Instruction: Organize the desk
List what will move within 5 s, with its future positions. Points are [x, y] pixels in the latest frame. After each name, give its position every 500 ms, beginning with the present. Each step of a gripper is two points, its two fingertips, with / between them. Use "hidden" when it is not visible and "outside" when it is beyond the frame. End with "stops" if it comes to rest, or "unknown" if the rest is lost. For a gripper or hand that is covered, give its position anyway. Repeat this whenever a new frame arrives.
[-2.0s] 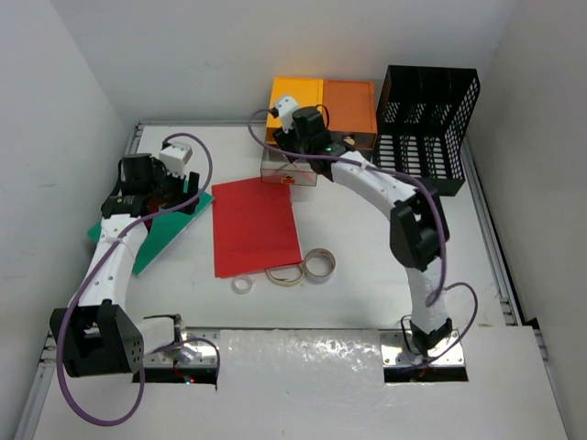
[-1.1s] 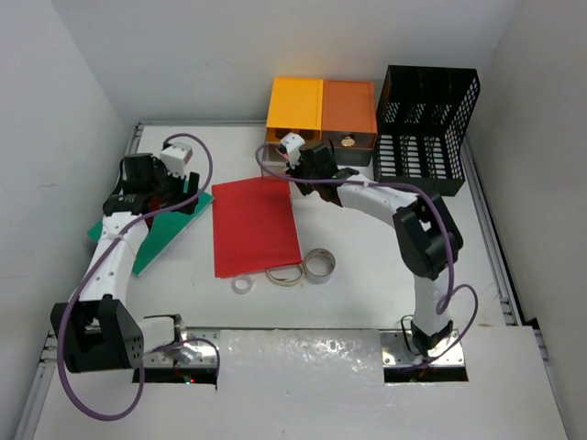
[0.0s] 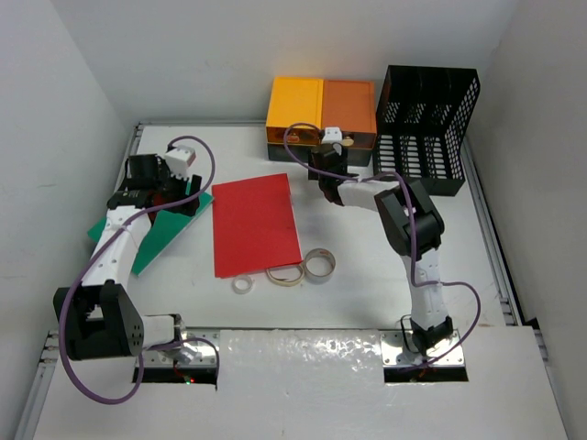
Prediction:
red folder: [255, 225] [255, 225] [255, 225] [252, 229] [250, 238] [249, 243] stops
wide brown tape roll: [319, 265] [319, 265] [319, 265] [319, 265] [319, 265] [319, 265] [319, 265] [319, 265] [319, 257] [311, 217] [292, 165]
small clear tape roll: [242, 284] [242, 284] [242, 284] [241, 286] [240, 296] [239, 301] stops
thin beige tape roll: [285, 271] [285, 271] [285, 271] [282, 276] [276, 289] [273, 296] stops
wide clear drawer: [319, 150] [319, 150] [319, 150] [324, 166] [327, 175] stops
robot's right gripper: [317, 166]/[337, 166] [313, 151]/[331, 154] [317, 153]/[326, 154] [324, 168]/[333, 169] [326, 186]/[336, 186] [316, 196]/[342, 194] [278, 239]/[289, 227] [317, 249]/[337, 237] [334, 255]/[335, 255] [315, 191]/[316, 191] [308, 158]/[309, 157]

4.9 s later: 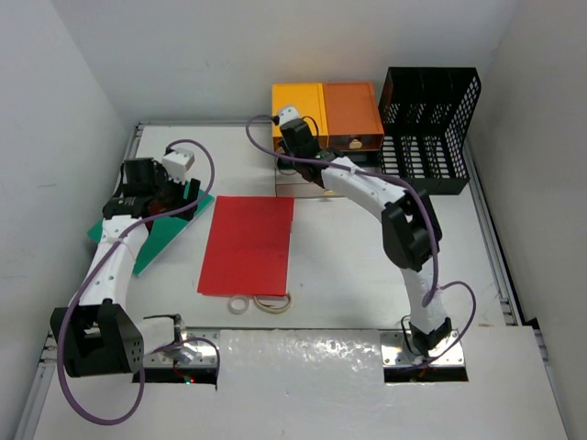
wide brown tape roll: [290, 162] [297, 172] [310, 175] [314, 177] stops
robot's left gripper: [174, 198]/[197, 206] [175, 199]/[197, 207] [175, 199]/[197, 208] [170, 199]/[194, 207] [145, 227]/[169, 229] [146, 224]/[171, 226] [148, 224]/[172, 226] stops
robot's right gripper: [302, 152]/[303, 152] [312, 163]/[313, 163] [305, 175]/[324, 163] [268, 222]/[278, 202] [244, 303]/[243, 287] [240, 323]/[237, 311] [240, 323]/[237, 311] [228, 318]/[225, 305] [228, 312]/[226, 304] [232, 299]/[232, 298] [319, 152]/[320, 151]

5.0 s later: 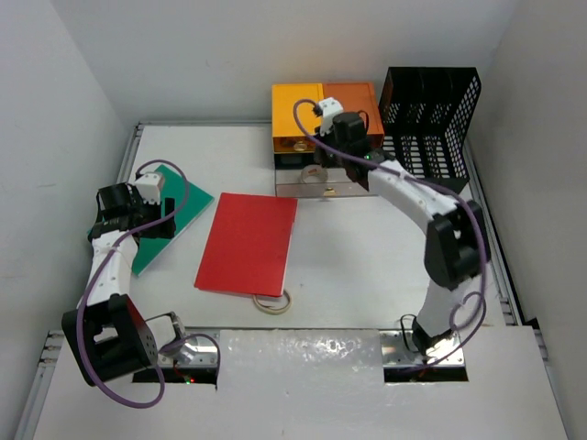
wide brown tape roll: [315, 177] [315, 177] [309, 178] [303, 178] hidden [299, 179] stops
thin beige tape roll: [272, 300] [272, 300] [272, 300] [272, 300] [272, 300] [272, 300] [272, 300] [276, 298] [313, 276] [344, 218] [338, 176]
robot's right gripper: [315, 152]/[316, 152] [336, 173]/[337, 173] [329, 177]/[330, 177] [315, 178]/[327, 174] [306, 166]/[328, 153] [287, 260]/[292, 253] [287, 294]/[293, 284] [285, 288]/[287, 285] [325, 268]/[326, 267] [359, 213]/[360, 212] [354, 160]/[355, 159]

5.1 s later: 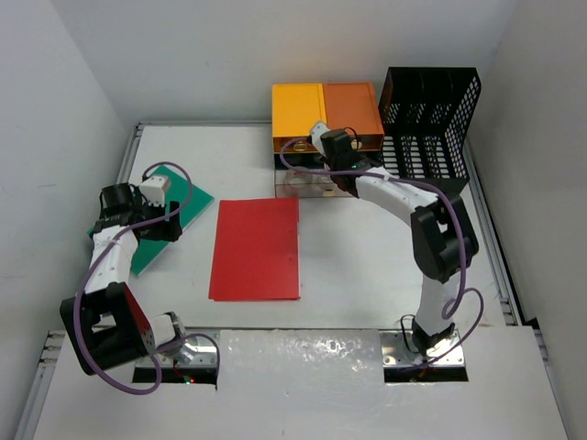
wide brown tape roll: [299, 179] [299, 179] [299, 179] [299, 179] [299, 179] [299, 174] [298, 160] stops
thin beige tape roll: [338, 170] [347, 177] [356, 180] [360, 180] [360, 181] hidden hidden hidden hidden [356, 159] [356, 159]
wide clear drawer: [327, 180] [327, 180] [327, 180] [327, 180] [327, 180] [327, 175] [326, 159] stops
robot's left gripper: [159, 228]/[182, 231] [159, 228]/[181, 231] [159, 228]/[181, 231] [159, 228]/[181, 231] [159, 228]/[182, 231] [158, 228]/[181, 231] [154, 232]/[178, 235] [128, 246]/[161, 252] [120, 262]/[151, 276] [171, 214]/[195, 236] [266, 259]/[265, 294]
robot's right gripper: [354, 158]/[355, 158] [360, 160]/[360, 159] [367, 169]/[369, 167] [360, 173]/[371, 164] [340, 183]/[341, 183] [332, 195]/[333, 195] [332, 165]/[333, 165] [338, 166]/[339, 166] [314, 181]/[318, 179] [303, 219]/[320, 216] [308, 237]/[327, 232]

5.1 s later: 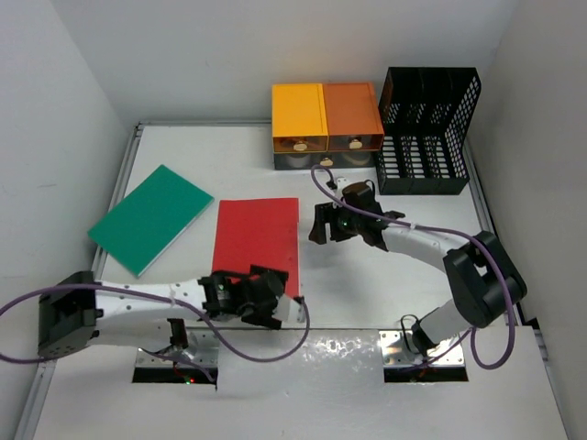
red folder: [257, 248] [257, 247] [257, 244] [257, 237] [257, 237] [257, 237] [257, 236] [257, 234] [258, 234] [257, 237] [269, 235]
robot's left gripper: [266, 273]/[262, 304] [274, 280]/[273, 303] [277, 281]/[278, 290] [276, 274]/[276, 275] [279, 278]/[279, 289] [282, 275]/[283, 284] [278, 272]/[280, 280] [277, 273]/[277, 274] [275, 267]/[275, 268] [273, 269]/[273, 270] [269, 251]/[279, 283]
robot's right gripper: [310, 237]/[329, 232] [316, 240]/[336, 235] [316, 241]/[337, 236] [300, 242]/[318, 245] [293, 237]/[309, 243] [296, 238]/[314, 243] [297, 238]/[315, 244] [296, 240]/[314, 245] [283, 233]/[299, 242] [274, 232]/[276, 234] [284, 227]/[286, 228]

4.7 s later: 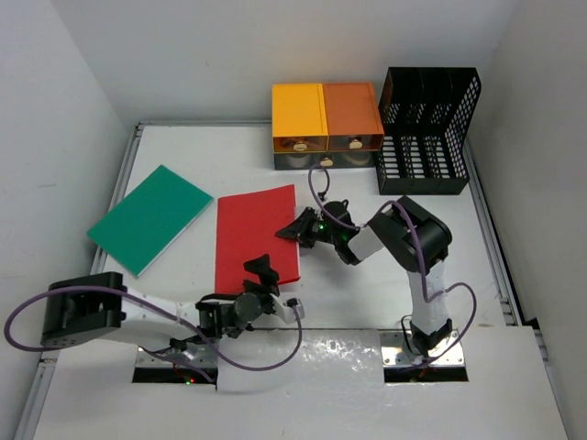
red folder: [257, 238] [281, 232] [336, 194] [405, 136] [438, 96] [437, 77] [428, 73] [415, 82] [406, 93] [406, 100] [405, 105]
robot's left gripper: [270, 256]/[276, 282] [239, 219]/[262, 248] [219, 186]/[251, 207] [209, 189]/[241, 207] [197, 191]/[229, 206] [191, 193]/[223, 207] [186, 193]/[218, 207] [184, 193]/[215, 206] [181, 192]/[213, 205] stops
robot's right gripper: [277, 233]/[279, 235] [293, 225]/[296, 225] [347, 189]/[351, 188] [410, 143]/[415, 142] [446, 100]/[451, 100] [438, 85]/[443, 84] [426, 85]/[431, 85] [412, 92]/[416, 91] [408, 104]/[413, 104] [405, 114]/[409, 114] [404, 118]/[408, 118]

